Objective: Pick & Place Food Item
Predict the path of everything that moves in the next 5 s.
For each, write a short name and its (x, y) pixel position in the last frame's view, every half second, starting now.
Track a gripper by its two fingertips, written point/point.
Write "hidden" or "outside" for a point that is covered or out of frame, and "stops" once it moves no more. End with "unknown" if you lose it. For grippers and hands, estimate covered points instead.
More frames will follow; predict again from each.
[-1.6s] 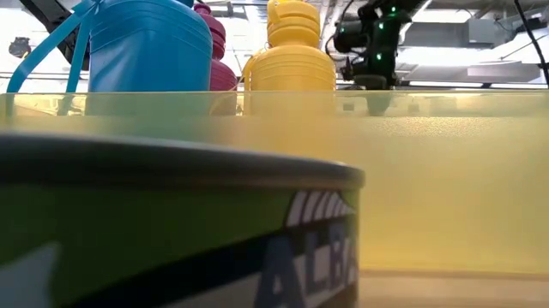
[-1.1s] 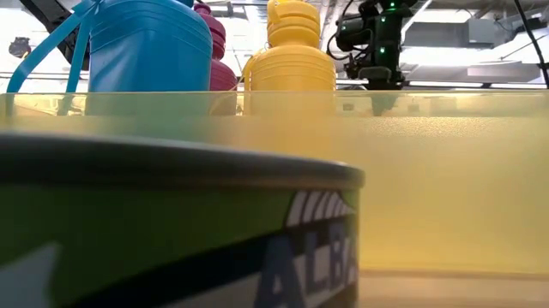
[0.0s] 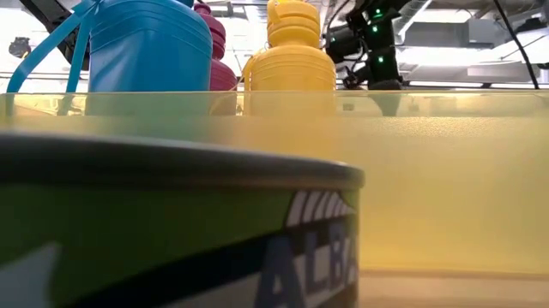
orange food item: hidden hidden hidden hidden hidden hidden (267, 39) (355, 98) hidden hidden hidden
robot's right gripper: (389, 125)/(390, 117) (314, 73)/(325, 86) (287, 139)/(302, 152) (280, 169)/(297, 183) (280, 182)/(293, 191) (283, 158)/(290, 164) (258, 70)/(264, 78) (316, 87)/(324, 93) (384, 129)/(394, 131) (379, 130)/(398, 133) (365, 114)/(380, 118)

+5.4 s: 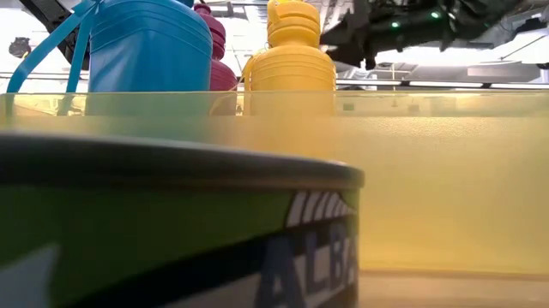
robot's left gripper: (224, 91)/(226, 86) (231, 112)/(234, 107) (239, 141)/(240, 140) (233, 167)/(232, 167) (229, 179)/(225, 180) (232, 178)/(230, 180) (235, 168)/(234, 169) (228, 174)/(224, 176) (216, 176)/(211, 179) (218, 182)/(214, 185) (252, 145)/(254, 145)
robot's right gripper: (315, 41)/(323, 55) (341, 53)/(346, 66) (354, 78)/(357, 84) (356, 85)/(358, 90) (355, 83)/(358, 88) (355, 84)/(358, 89) (356, 88)/(359, 93) stops

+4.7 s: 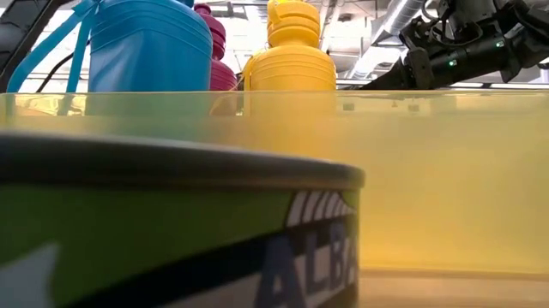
robot's left gripper: (221, 180)/(218, 183) (280, 100)/(282, 96) (307, 80)/(310, 73) (343, 82)/(347, 75) (354, 113)/(360, 106) (352, 108)/(361, 97) (280, 94)/(286, 90) (246, 110)/(255, 107) (238, 135)/(233, 137) (244, 140)/(239, 143) (244, 164)/(238, 168)
robot's right gripper: (357, 92)/(360, 96) (356, 89)/(359, 95) (357, 17)/(360, 31) (360, 8)/(365, 22) (360, 7)/(366, 20) (361, 6)/(367, 18) (357, 17)/(362, 28) (354, 30)/(359, 41) (353, 36)/(357, 47) (352, 41)/(357, 51) (352, 42)/(356, 52)

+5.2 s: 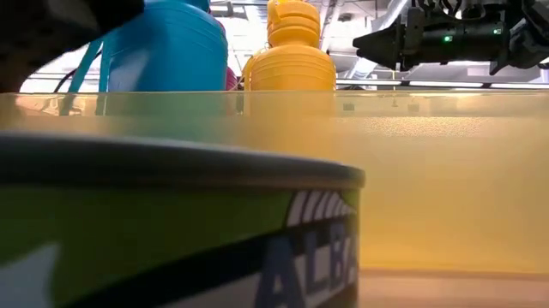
robot's left gripper: (245, 170)/(239, 174) (244, 173)/(240, 176) (244, 177)/(243, 177) (239, 179)/(239, 179) (263, 146)/(260, 146) (280, 154)/(272, 154) (290, 167)/(282, 168) (285, 180)/(277, 182) (283, 171)/(279, 174) (321, 77)/(323, 72) (343, 76)/(348, 70)
robot's right gripper: (352, 43)/(356, 53) (352, 45)/(356, 55) (352, 45)/(356, 55) (352, 45)/(356, 56) (352, 47)/(355, 58) (352, 56)/(355, 66) (352, 58)/(355, 68) (352, 60)/(355, 69) (352, 62)/(355, 71) (358, 12)/(359, 26) (390, 5)/(390, 19)

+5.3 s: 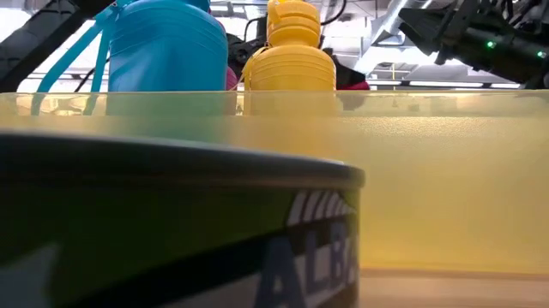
robot's left gripper: (357, 80)/(364, 74) (364, 107)/(372, 103) (360, 117)/(370, 112) (354, 84)/(362, 76) (273, 32)/(275, 23) (211, 78)/(213, 68) (203, 108)/(204, 97) (221, 128)/(222, 120) (210, 123)/(212, 116) (197, 113)/(198, 104) (197, 110)/(199, 101)
robot's right gripper: (399, 13)/(399, 26) (398, 14)/(399, 26) (397, 15)/(399, 28) (392, 25)/(395, 37) (374, 47)/(376, 56) (348, 58)/(351, 69) (349, 70)/(352, 82) (334, 95)/(331, 108) (282, 125)/(277, 138) (261, 139)/(254, 154) (262, 161)/(256, 169)

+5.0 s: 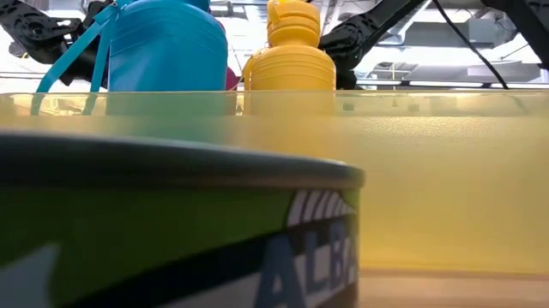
robot's left gripper: (197, 110)/(199, 101) (198, 109)/(199, 101) (198, 109)/(199, 101) (197, 110)/(199, 102) (194, 88)/(195, 80) (202, 86)/(199, 69) (208, 105)/(209, 88) (211, 106)/(210, 84) (221, 100)/(219, 80) (221, 94)/(220, 80) (223, 89)/(220, 75)
robot's right gripper: (262, 161)/(256, 169) (263, 166)/(257, 172) (272, 178)/(269, 178) (245, 146)/(243, 150) (216, 92)/(218, 99) (218, 92)/(220, 97) (218, 97)/(221, 102) (215, 90)/(217, 95) (215, 85)/(217, 90) (214, 83)/(216, 88) (220, 28)/(221, 45)

